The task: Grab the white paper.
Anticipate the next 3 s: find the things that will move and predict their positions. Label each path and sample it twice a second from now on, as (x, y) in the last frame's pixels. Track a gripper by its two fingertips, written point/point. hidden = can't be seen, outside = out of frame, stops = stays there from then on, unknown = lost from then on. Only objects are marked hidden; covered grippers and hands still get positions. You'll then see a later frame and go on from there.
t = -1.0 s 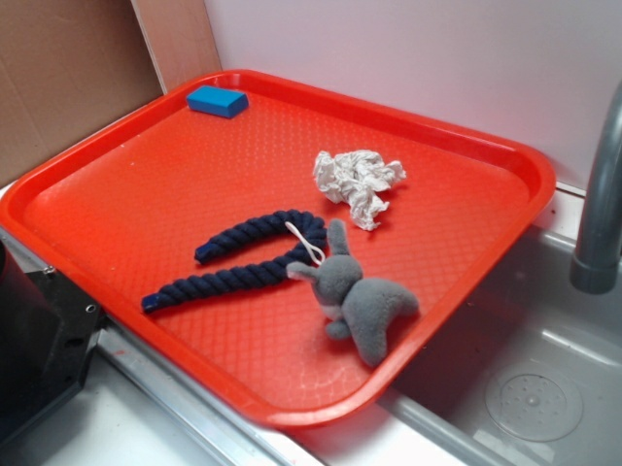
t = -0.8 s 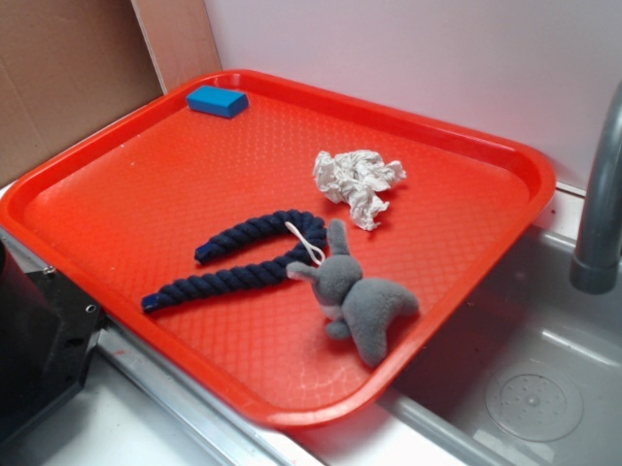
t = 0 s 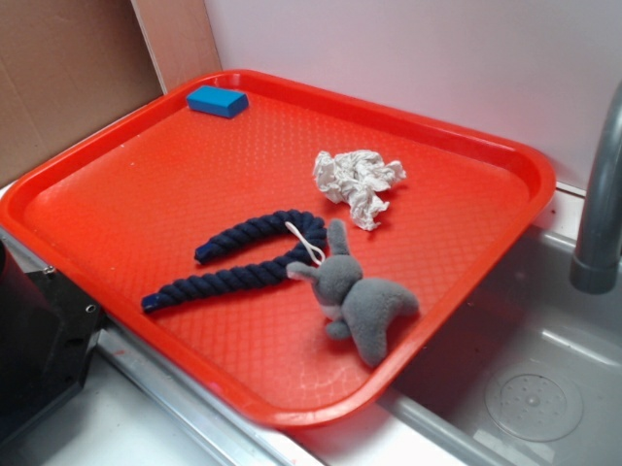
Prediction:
crumpled white paper: (358, 183) (358, 183) (359, 183) (361, 183) (370, 183) (359, 185) (304, 163)
robot's right gripper: (28, 8)/(95, 5) (129, 54)/(217, 30) (243, 128)/(325, 113) (294, 187)/(371, 183) (327, 206)/(391, 204) (345, 206)/(373, 206) (296, 164)/(315, 169)

